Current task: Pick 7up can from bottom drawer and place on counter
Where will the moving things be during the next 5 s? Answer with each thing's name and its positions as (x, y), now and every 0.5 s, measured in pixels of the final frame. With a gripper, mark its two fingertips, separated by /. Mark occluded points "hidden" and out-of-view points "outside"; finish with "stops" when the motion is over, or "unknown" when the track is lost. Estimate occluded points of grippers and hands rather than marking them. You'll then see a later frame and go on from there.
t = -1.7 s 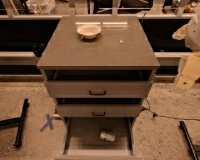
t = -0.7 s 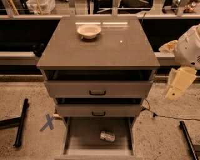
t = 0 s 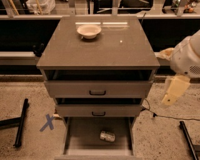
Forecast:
robot gripper: (162, 106)/(155, 55) (157, 115)/(152, 68) (152, 124)/(148, 81) (147, 134)/(144, 95) (142, 145)/(139, 110) (135, 153)/(134, 119) (129, 152)/(130, 121) (124, 151)/(126, 122) (121, 151)/(125, 124) (119, 150)/(123, 124) (117, 149)/(121, 124)

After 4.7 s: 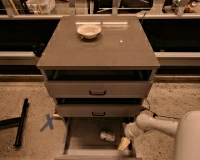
silver 7up can: (107, 136) (107, 136) (107, 136) (107, 136) (107, 136) (107, 136) (107, 137) (109, 135) (114, 134) (114, 134) (115, 133)
robot gripper: (119, 150)/(123, 124) (116, 149)/(120, 124) (113, 147)/(118, 124) (110, 147)/(115, 124) (107, 148)/(113, 125) (106, 144)/(110, 129) (106, 142)/(108, 132) (108, 141)/(110, 130) (114, 141)/(115, 128) (114, 141)/(115, 128) (116, 140)/(116, 127)

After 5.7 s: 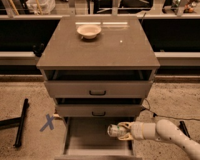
silver 7up can: (118, 131) (122, 127) (125, 123) (128, 118) (128, 111) (129, 102) (130, 86) (131, 81) (133, 72) (134, 63) (133, 55)
robot gripper: (118, 138)/(118, 124) (122, 135)/(122, 120) (126, 131)/(125, 115) (128, 127)/(128, 110) (128, 120)/(128, 103) (129, 111)/(128, 93) (131, 95)/(130, 77) (131, 91)/(130, 72) (133, 83)/(132, 64) (133, 73)/(134, 55) (134, 64)/(135, 47)

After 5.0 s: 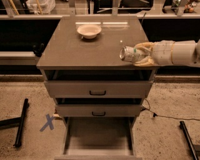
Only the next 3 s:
silver 7up can: (133, 55) (132, 49) (129, 46) (127, 45) (126, 45) (126, 45) (124, 46)
robot gripper: (134, 64)/(135, 47) (132, 58)/(134, 41) (129, 54)/(132, 38) (126, 53)/(129, 38) (125, 52)/(128, 38) (124, 54)/(129, 36) (124, 60)/(134, 28)

